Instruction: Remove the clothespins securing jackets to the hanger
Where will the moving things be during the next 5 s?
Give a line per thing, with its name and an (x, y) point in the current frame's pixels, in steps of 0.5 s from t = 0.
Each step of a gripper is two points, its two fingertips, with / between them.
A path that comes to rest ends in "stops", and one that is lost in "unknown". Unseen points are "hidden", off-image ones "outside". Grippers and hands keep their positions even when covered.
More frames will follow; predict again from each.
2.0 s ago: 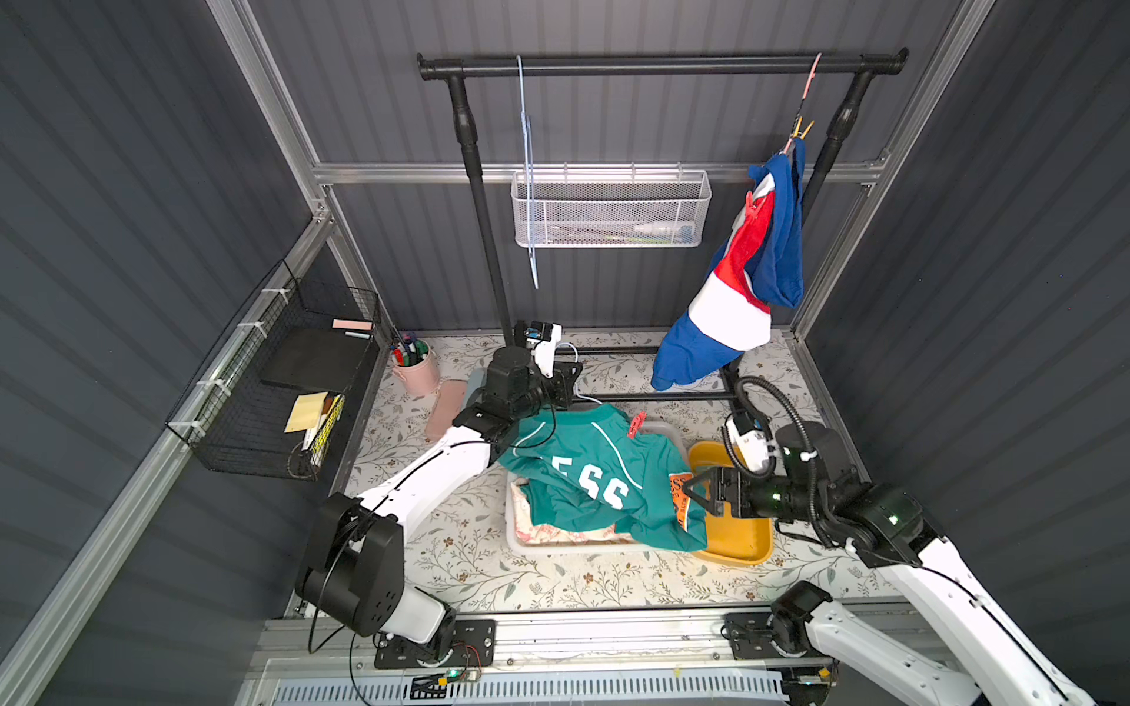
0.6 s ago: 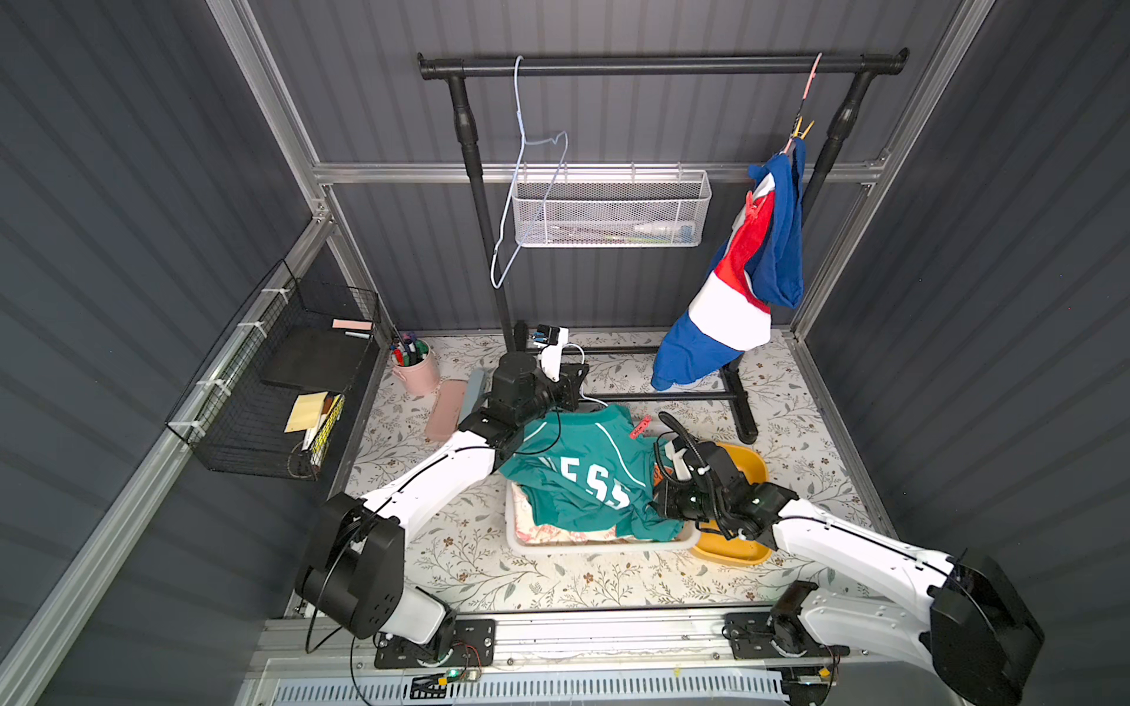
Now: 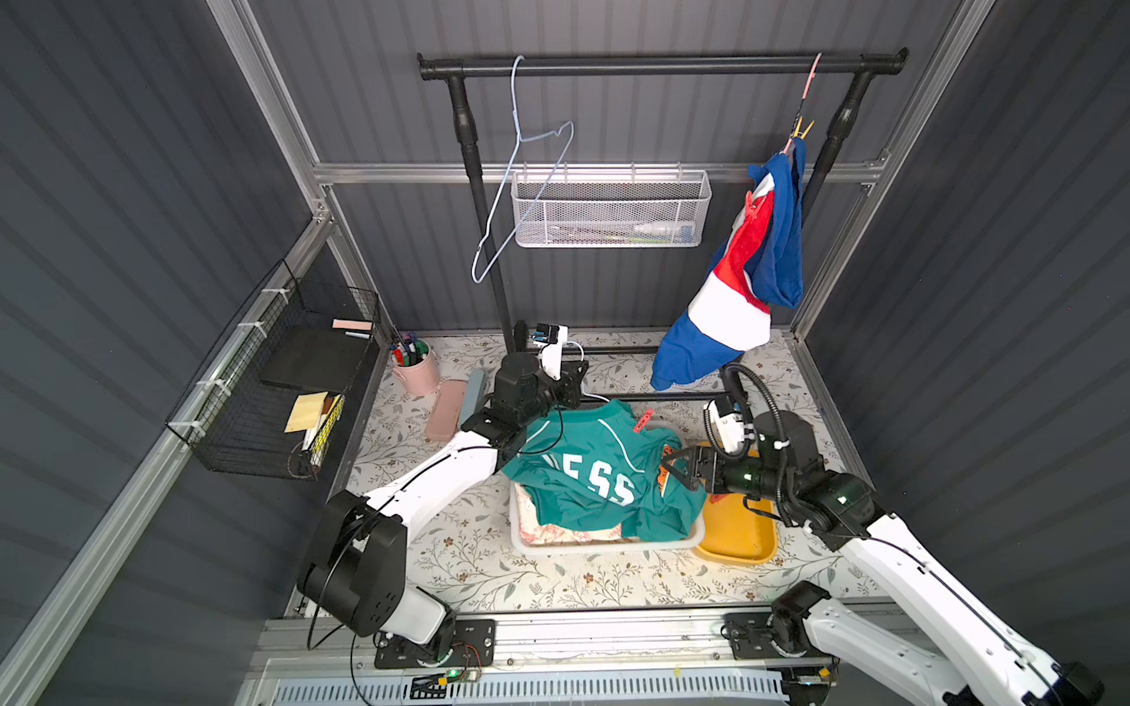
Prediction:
red clothespin: (643, 422) (643, 423) (646, 425) (646, 425) (646, 425) (646, 425) (651, 422) (687, 421) (723, 495) (724, 505) (724, 505)
robot's left gripper: (586, 364)/(588, 364) (587, 364)/(589, 364) (592, 364)/(595, 365) (597, 363)/(599, 364) (597, 364)/(599, 364) (598, 364)/(600, 365) (598, 367)/(600, 368) (596, 371)/(598, 372) (599, 369)/(601, 369) (609, 369)/(611, 370) (611, 372)/(614, 373)
robot's right gripper: (663, 460)/(689, 461) (647, 419)/(670, 418) (635, 412)/(654, 409) (635, 413)/(649, 411) (637, 415)/(647, 414) (642, 413)/(644, 413) (645, 408)/(647, 408) (693, 397)/(696, 398) (730, 477)/(741, 482) (678, 404)/(709, 408) (608, 356)/(635, 356)

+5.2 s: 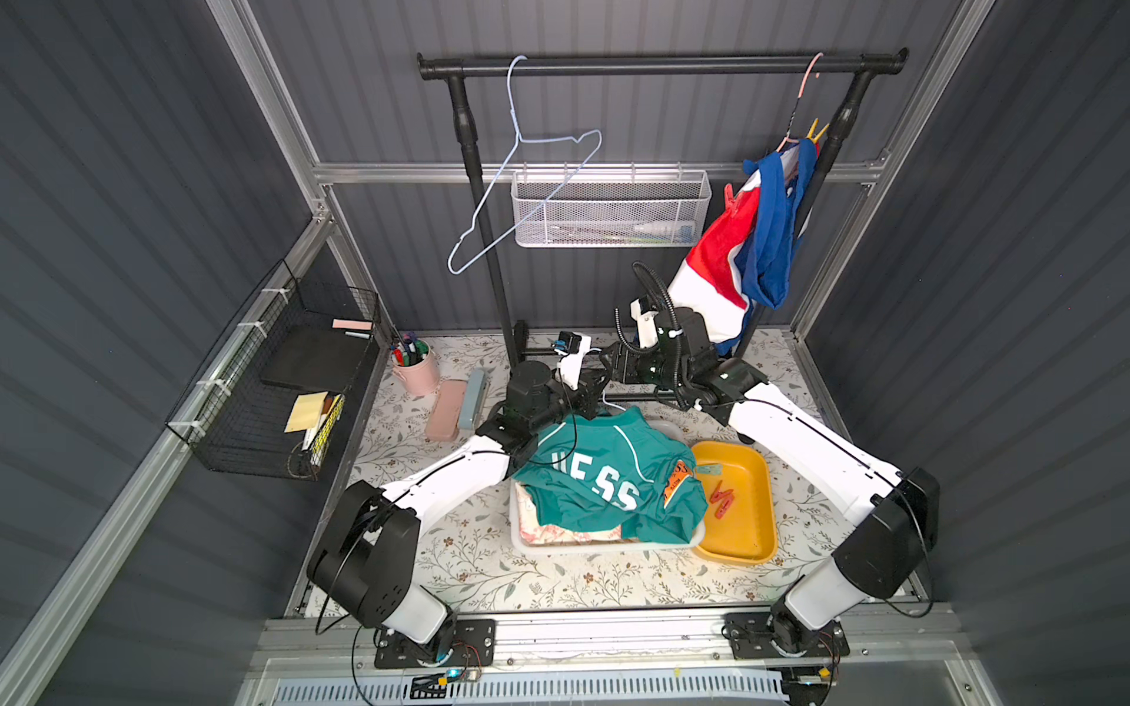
white wire hanger: (600, 406) (600, 406) (605, 406) (606, 398) (606, 393) (605, 401) (603, 413) (602, 423) (601, 432) stops
robot's left gripper: (611, 373)/(613, 374) (612, 373)/(614, 374) (603, 369)/(620, 377) (526, 339)/(552, 350) (498, 338)/(530, 358) (506, 340)/(537, 369) (529, 393)/(551, 424) (526, 420)/(543, 450) (514, 425)/(530, 453) (504, 418)/(523, 449) (513, 426)/(531, 461)
robot's right gripper: (599, 355)/(624, 356) (598, 360)/(605, 360) (608, 357)/(609, 357) (612, 350)/(613, 350) (615, 354)/(616, 354) (608, 363)/(608, 362) (600, 376)/(601, 375) (598, 390)/(599, 388) (599, 402)/(601, 401) stops

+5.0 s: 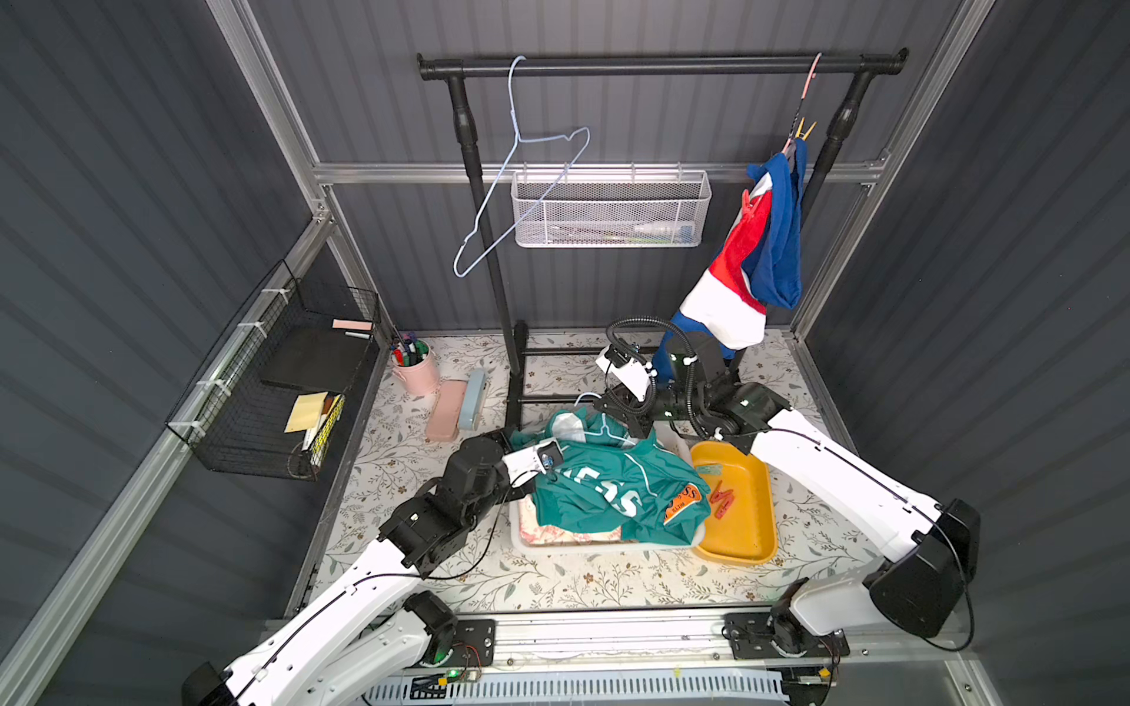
pale grey clothespin: hidden hidden hidden hidden hidden hidden hidden (528, 408) (564, 396) (600, 384) hidden
robot's left gripper: (514, 427)/(531, 462) (523, 435)/(535, 468) (533, 442)/(540, 469) (534, 448)/(540, 467) (527, 448)/(532, 463) (524, 450)/(527, 458) (517, 451)/(519, 454) (519, 421)/(521, 423) (571, 397)/(573, 399) (597, 396)/(599, 398) (601, 402)/(602, 403)
robot's right gripper: (594, 407)/(595, 405) (595, 405)/(596, 403) (594, 405)/(596, 403) (594, 405)/(595, 403) (594, 405)/(595, 403) (594, 405)/(596, 403) (596, 399)/(597, 397) (604, 408)/(617, 400) (621, 372)/(646, 373) (614, 372)/(633, 390) (637, 375)/(655, 391)

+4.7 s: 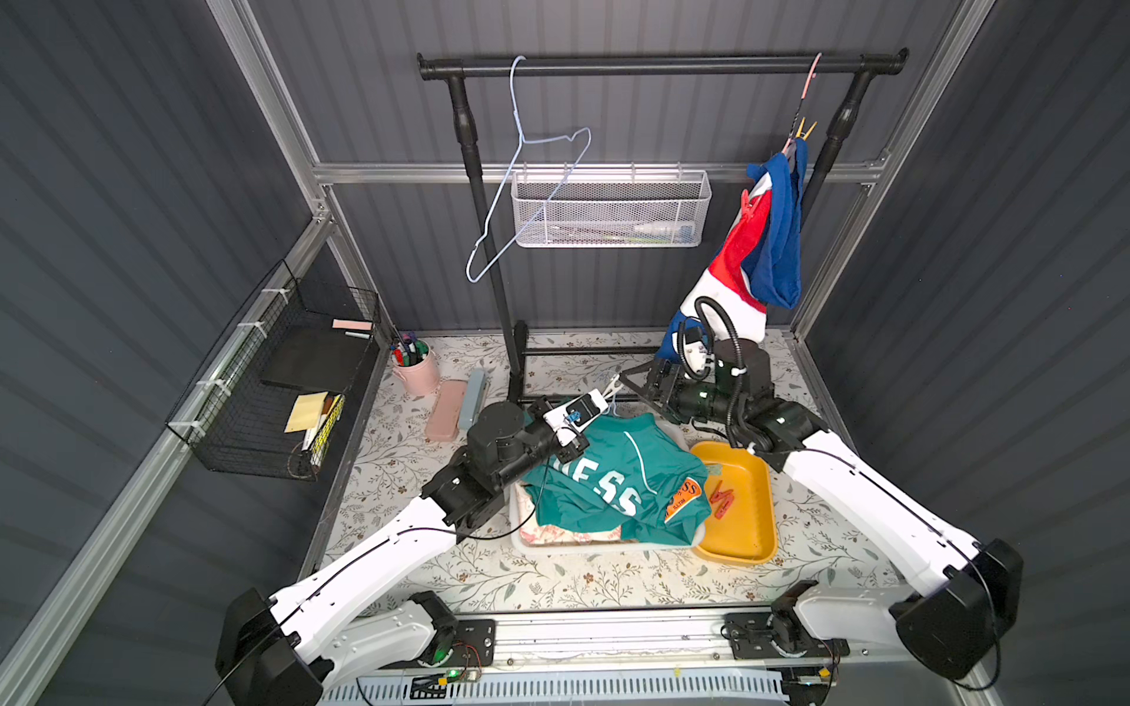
teal jacket: (616, 480) (616, 480) (616, 480) (611, 479) (610, 483) (622, 493) (639, 502) (660, 507) (665, 507) (650, 510) (646, 517)
red clothespin: (724, 505) (724, 505) (724, 505) (724, 505) (726, 505) (729, 505) hidden hidden hidden (765, 521) (763, 523)
white laundry basket: (606, 487) (606, 487) (606, 487) (606, 487) (608, 489) (618, 494) (632, 501) (650, 504) (653, 503) (645, 507) (641, 516)
yellow tray: (733, 503) (733, 503) (733, 503) (733, 503) (735, 504) (745, 508) (760, 514) (777, 520) stops
robot's left gripper: (599, 400)/(601, 403) (609, 409)/(610, 410) (599, 398)/(607, 409) (530, 362)/(576, 387) (510, 362)/(552, 369) (519, 362)/(559, 366) (535, 375)/(571, 379) (550, 380)/(583, 384) (554, 368)/(587, 374) (548, 341)/(583, 351) (527, 362)/(566, 369)
robot's right gripper: (620, 375)/(639, 393) (631, 371)/(645, 386) (633, 376)/(650, 388) (593, 389)/(616, 398) (577, 445)/(607, 447) (616, 490)/(647, 492) (636, 493)/(668, 498) (647, 486)/(678, 496) (648, 483)/(679, 493) (629, 490)/(661, 495) (633, 518)/(664, 519)

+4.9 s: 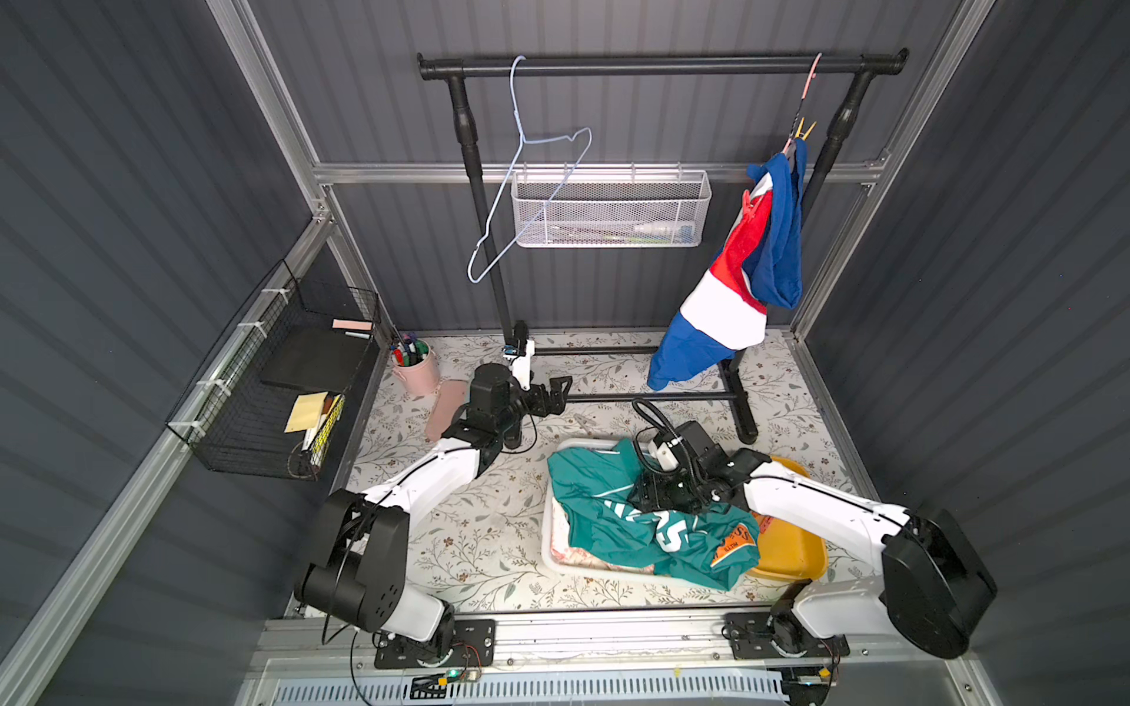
teal jacket: (644, 514) (648, 528) (651, 533) (666, 533) (676, 529) (674, 518) (667, 505) (657, 488) stops
white laundry basket: (641, 514) (642, 523) (643, 526) (653, 526) (662, 521) (662, 512) (657, 500) (651, 483) stops
robot's left gripper: (534, 373)/(571, 379) (521, 357)/(562, 368) (554, 373)/(587, 388) (591, 394)/(611, 407) (595, 407)/(606, 414) (587, 422)/(595, 426) (560, 437)/(568, 441) (544, 458)/(558, 460) (539, 419)/(565, 422) (525, 440)/(551, 442) (524, 433)/(547, 437)
robot's right gripper: (629, 503)/(660, 505) (632, 525)/(663, 527) (631, 522)/(665, 523) (646, 520)/(681, 524) (654, 513)/(689, 519) (651, 506)/(687, 511) (646, 496)/(681, 500) (634, 474)/(668, 479) stops

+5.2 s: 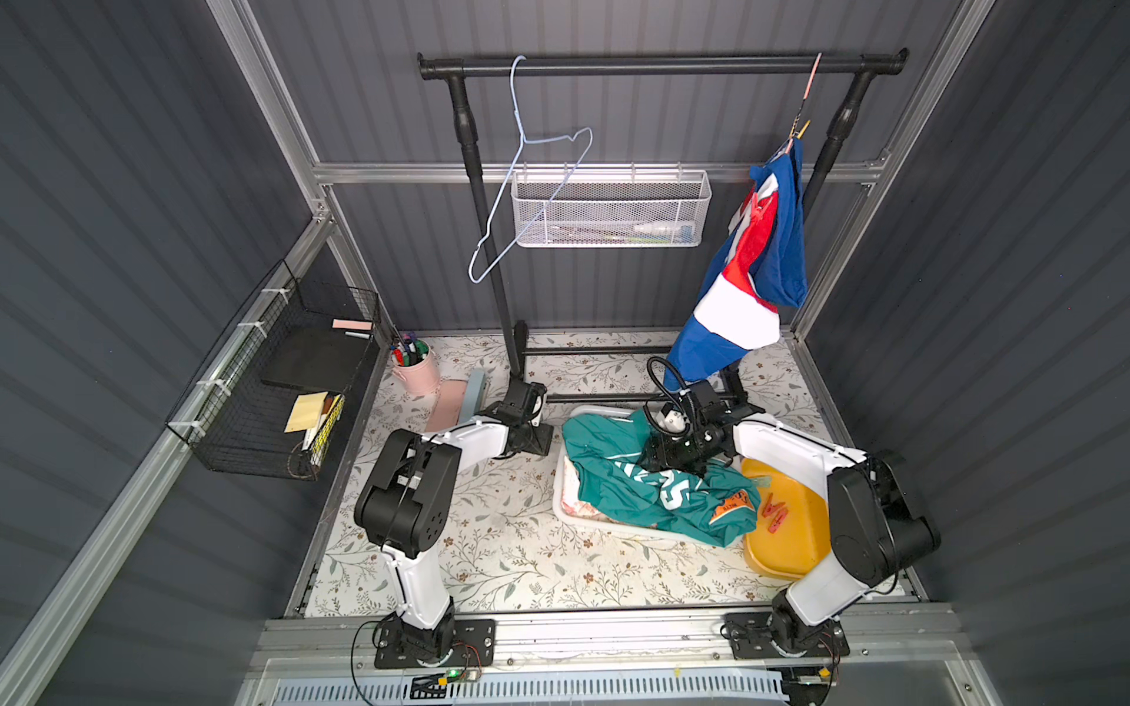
teal jacket: (657, 480) (657, 480) (656, 480) (655, 480) (646, 484) (624, 472) (610, 462) stops
white laundry basket: (650, 477) (650, 477) (650, 477) (650, 477) (644, 479) (619, 468) (604, 461) stops
robot's left gripper: (528, 436)/(551, 441) (537, 439)/(551, 443) (540, 441)/(548, 443) (545, 417)/(553, 419) (544, 394)/(552, 395) (548, 381)/(558, 382) (539, 386)/(562, 389) (516, 387)/(545, 386) (497, 410)/(535, 405) (481, 411)/(520, 401) (481, 413)/(520, 403)
robot's right gripper: (637, 468)/(666, 474) (637, 468)/(666, 474) (637, 468)/(666, 474) (635, 469)/(665, 474) (629, 475)/(659, 475) (597, 457)/(625, 457) (598, 444)/(628, 443) (590, 443)/(625, 434) (545, 403)/(577, 392) (535, 410)/(559, 400) (539, 415)/(555, 408)

